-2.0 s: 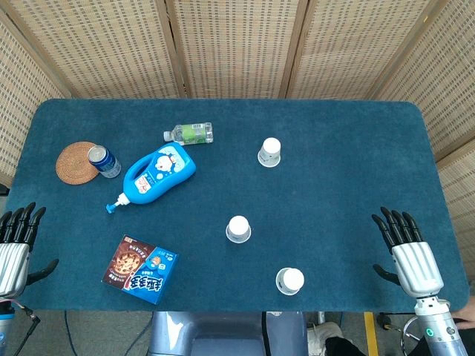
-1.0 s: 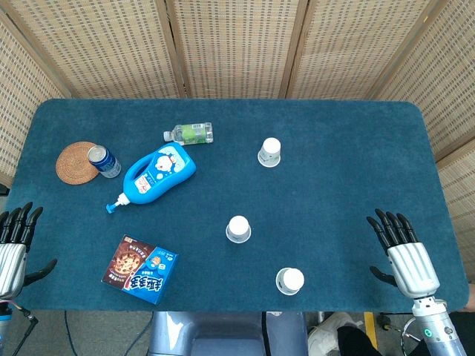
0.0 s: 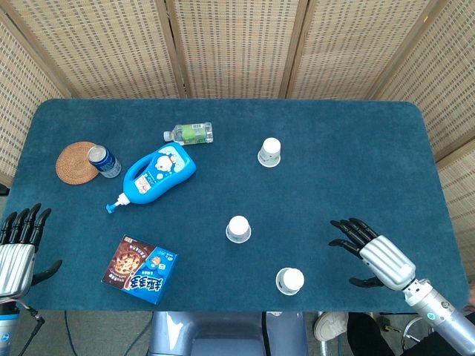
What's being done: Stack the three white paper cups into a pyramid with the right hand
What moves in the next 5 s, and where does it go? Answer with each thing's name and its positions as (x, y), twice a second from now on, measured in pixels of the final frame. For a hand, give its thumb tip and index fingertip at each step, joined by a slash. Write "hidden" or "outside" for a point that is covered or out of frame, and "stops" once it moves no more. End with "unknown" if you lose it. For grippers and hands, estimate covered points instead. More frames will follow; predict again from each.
white paper cup: (289, 281) (289, 281) (289, 281) (289, 281) (289, 281) (289, 280) (286, 262) (282, 238) (273, 229) (267, 228) (264, 225)
right robot hand: (350, 280)/(330, 244) (332, 289)/(312, 259) (311, 291)/(290, 262) (301, 291)/(281, 263) (298, 292)/(280, 266) (298, 290)/(283, 269) (293, 272)/(281, 251) (288, 248)/(276, 226) (278, 237)/(267, 216) (272, 237)/(261, 215) (268, 235)/(258, 213)

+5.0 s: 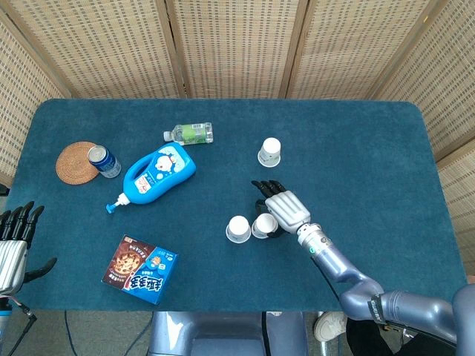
left robot hand: (56, 259)/(44, 206) (56, 259)/(44, 207) (55, 259)/(41, 206) (53, 258)/(38, 205) (51, 255)/(36, 203) (51, 252)/(36, 201) (50, 249)/(35, 198) (52, 249)/(37, 198) (55, 249)/(42, 199) (55, 249)/(43, 199) (58, 252)/(46, 202)
right robot hand: (268, 235)/(258, 213) (271, 235)/(258, 210) (282, 232)/(263, 197) (300, 212)/(287, 177) (305, 184)/(296, 148) (291, 170)/(283, 133) (282, 164)/(272, 125) (281, 166)/(272, 132) (279, 168)/(272, 139) (279, 169)/(274, 146) (275, 169)/(269, 148)

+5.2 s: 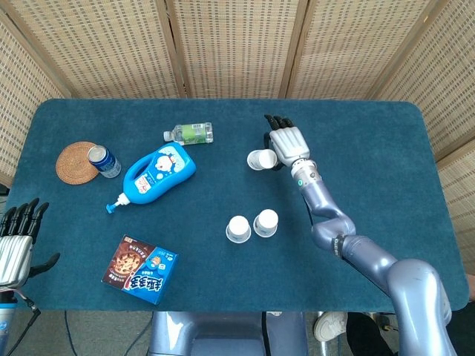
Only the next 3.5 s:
white paper cup: (262, 159) (266, 181) (271, 207) (262, 221) (254, 221) stops
left robot hand: (59, 254)/(48, 203) (63, 258)/(52, 207) (65, 263)/(55, 211) (65, 265)/(57, 213) (64, 264)/(55, 212) (64, 265)/(54, 212) (62, 264)/(52, 212) (60, 263)/(49, 210)
right robot hand: (273, 168)/(266, 148) (280, 192)/(271, 169) (288, 217)/(274, 194) (278, 228)/(260, 206) (269, 228)/(250, 206) (270, 227)/(248, 199) (282, 222)/(256, 182) (324, 217)/(307, 168)

